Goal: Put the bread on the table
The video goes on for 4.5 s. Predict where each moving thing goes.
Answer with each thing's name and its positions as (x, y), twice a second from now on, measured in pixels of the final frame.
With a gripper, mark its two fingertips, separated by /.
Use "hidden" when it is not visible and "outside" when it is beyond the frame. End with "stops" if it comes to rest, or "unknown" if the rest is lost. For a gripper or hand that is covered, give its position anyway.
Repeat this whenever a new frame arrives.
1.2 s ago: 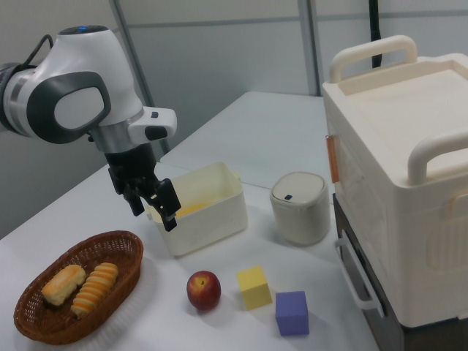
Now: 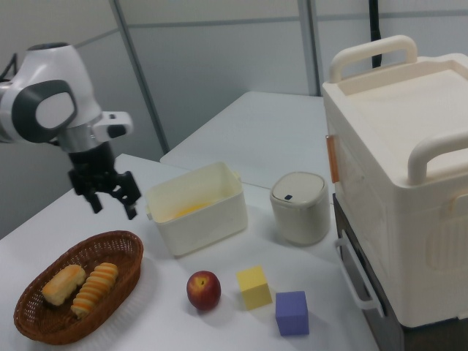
long striped bread: (94, 290) (94, 290) (94, 290) (95, 290) (99, 286) (111, 267) (124, 247) (179, 282) (229, 316) (229, 315)
gripper: (133, 217)/(101, 212) (102, 232)/(70, 231) (111, 262)/(79, 261) (112, 283)/(83, 281) (108, 286)/(94, 285) (95, 259)/(81, 257) (130, 241)/(115, 239) (194, 249)/(171, 245) (223, 235)/(189, 227) (200, 228)/(168, 216)

